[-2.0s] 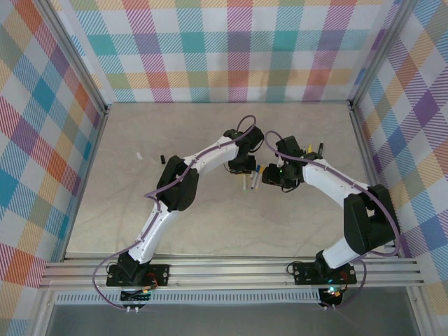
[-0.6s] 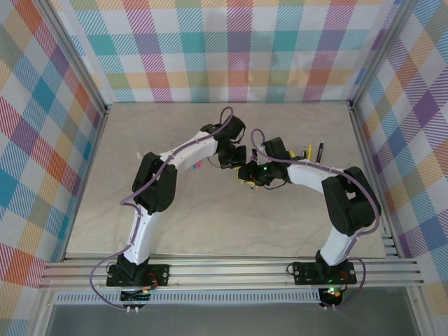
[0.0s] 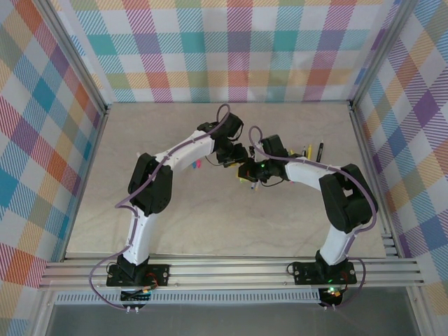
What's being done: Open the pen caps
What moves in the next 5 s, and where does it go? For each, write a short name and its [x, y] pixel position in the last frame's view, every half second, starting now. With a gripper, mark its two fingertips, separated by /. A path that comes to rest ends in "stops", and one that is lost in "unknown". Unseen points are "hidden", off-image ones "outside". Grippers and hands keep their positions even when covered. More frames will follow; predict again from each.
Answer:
white pen body with green tip: [239, 172] [238, 173] [242, 211] [263, 188] hidden [286, 174] [287, 174] hidden hidden hidden hidden
robot's left gripper: [243, 161]/[251, 160] [243, 162]/[248, 161] [237, 154]/[239, 154] [214, 155]/[216, 155] [209, 163]/[211, 163] [209, 159]/[213, 159] [211, 151]/[216, 150] [232, 152]/[237, 152] [242, 155]/[247, 155] [250, 157]/[257, 158] [253, 160]/[261, 161]
robot's right gripper: [239, 173]/[239, 174] [236, 175]/[237, 175] [239, 201]/[239, 201] [262, 187]/[262, 187] [281, 175]/[281, 175] [288, 177]/[294, 177] [277, 159]/[286, 161] [264, 170]/[272, 172] [264, 172]/[273, 174] [266, 173]/[277, 175] [268, 174]/[279, 177]

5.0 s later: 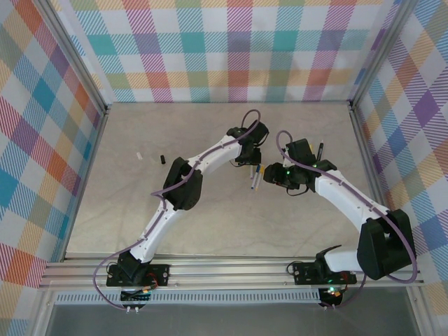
white pen body with purple tip: [251, 169] [251, 169] [239, 169] hidden hidden [276, 161] [276, 161] hidden hidden hidden hidden
white pen with orange cap: [260, 177] [260, 177] [260, 177] [266, 181] [270, 184] stops
robot's left gripper: [254, 160]/[261, 161] [253, 159]/[258, 159] [245, 159]/[245, 159] [245, 146]/[246, 146] [244, 146]/[248, 146] [264, 153]/[274, 156] [275, 154]/[283, 158] [277, 162]/[283, 166] [273, 161]/[275, 162] [268, 160]/[268, 161] [240, 169]/[240, 169]
robot's right gripper: [268, 174]/[279, 177] [268, 175]/[279, 178] [258, 176]/[267, 178] [243, 163]/[250, 167] [255, 158]/[264, 163] [285, 164]/[296, 171] [290, 168]/[301, 176] [287, 169]/[297, 177] [286, 168]/[295, 175] [284, 168]/[293, 175] [278, 170]/[286, 177]

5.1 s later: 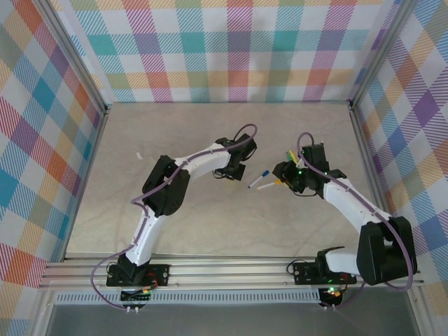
white pen body with purple tip: hidden hidden hidden [230, 176] [230, 176] [230, 176] [230, 175] [229, 173] [229, 169] stops
robot's left gripper: [236, 174]/[236, 174] [230, 182]/[237, 184] [237, 151]/[246, 153] [235, 161]/[243, 163] [235, 161]/[242, 163] [236, 163]/[241, 165] [236, 163]/[240, 164] [236, 163]/[239, 163] [236, 154]/[238, 154] stops
robot's right gripper: [276, 171]/[284, 177] [262, 171]/[271, 176] [264, 169]/[272, 175] [267, 168]/[276, 173] [267, 168]/[276, 173] [267, 168]/[276, 173] [267, 168]/[276, 173] [264, 171]/[273, 176] [246, 173]/[254, 178] [229, 164]/[236, 170] [229, 166]/[230, 166]

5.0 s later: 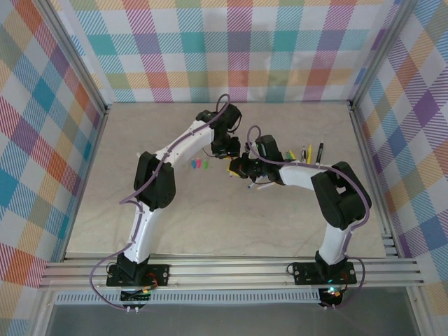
white pen body with purple tip: [231, 167] [231, 168] [243, 194] [267, 169] [278, 167] [281, 169] stops
purple pen cap: hidden hidden [225, 140] hidden [223, 165] [223, 165] [222, 165] [222, 165] hidden hidden hidden
robot's left gripper: [236, 154]/[241, 154] [236, 155]/[240, 155] [238, 139]/[239, 139] [225, 159]/[227, 158] [219, 160]/[231, 160] [215, 156]/[227, 156] [247, 153]/[261, 158] [267, 161]/[277, 168] [267, 167]/[274, 173] [270, 170]/[276, 176] [269, 171]/[272, 173]
robot's right gripper: [229, 166]/[230, 166] [227, 166]/[228, 166] [239, 198]/[239, 198] [270, 164]/[270, 164] [280, 168]/[281, 168] [283, 168]/[289, 168] [286, 157]/[296, 159] [289, 163]/[300, 166] [287, 164]/[297, 167] stops

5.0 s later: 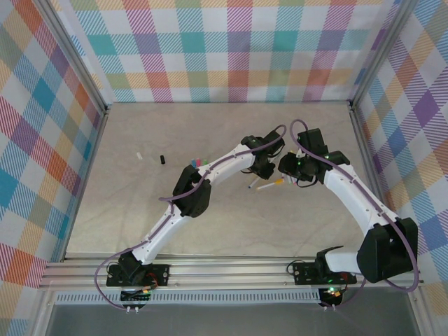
white pen body with blue tip: [256, 181] [235, 169] [231, 165] [230, 165] [231, 166] [234, 173] [234, 172] [236, 181] [249, 188] [266, 159] [271, 162]
dark blue pen cap: hidden hidden hidden hidden hidden [234, 161] [233, 159] [232, 153] [229, 145] hidden hidden
robot's left gripper: [269, 171]/[272, 173] [248, 161]/[249, 161] [237, 152]/[238, 152] [239, 154]/[239, 154] [239, 150]/[239, 150] [234, 154]/[241, 153] [237, 154]/[244, 153] [242, 153]/[242, 153] [226, 139]/[227, 139] [233, 162]/[234, 162] [230, 159]/[234, 159]
robot's right gripper: [285, 165]/[294, 168] [273, 168]/[280, 171] [243, 168]/[251, 172] [231, 162]/[238, 166] [228, 166]/[228, 166] [230, 175]/[231, 176] [230, 174]/[231, 174] [231, 172]/[232, 172] [245, 196]/[246, 196] [266, 162]/[267, 162] [276, 168]/[278, 168]

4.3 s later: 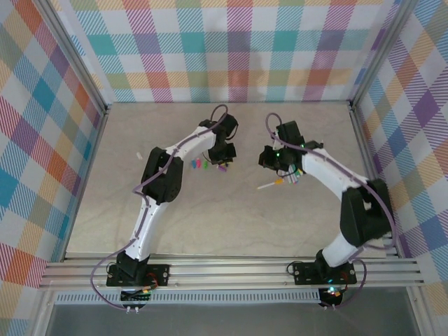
purple pen cap: [221, 168] [221, 172] [221, 177] [221, 181] [221, 181] [221, 181] hidden hidden [221, 181] stops
white pen body with blue tip: [264, 158] [270, 161] [275, 164] [281, 167] hidden hidden hidden hidden [281, 167] hidden hidden
white pen with orange cap: [270, 184] [270, 184] [270, 184] [270, 184] [270, 184] [270, 184] [270, 185] [270, 186] [252, 179] [267, 182] [291, 187]
robot's left gripper: [232, 160]/[233, 159] [232, 161]/[233, 161] [225, 160]/[232, 159] [232, 152]/[239, 153] [272, 159]/[279, 164] [280, 175]/[285, 181] [283, 179]/[287, 185] [281, 179]/[283, 181] [262, 172]/[263, 172] [246, 166]/[247, 166] [248, 167]/[248, 167]
robot's right gripper: [262, 160]/[264, 160] [273, 165]/[274, 165] [279, 169]/[285, 169] [280, 160]/[287, 161] [288, 176]/[298, 180] [293, 180]/[303, 185] [290, 179]/[300, 184] [288, 177]/[297, 182] [282, 183]/[291, 187] [262, 187]/[271, 191] [247, 177]/[255, 182]

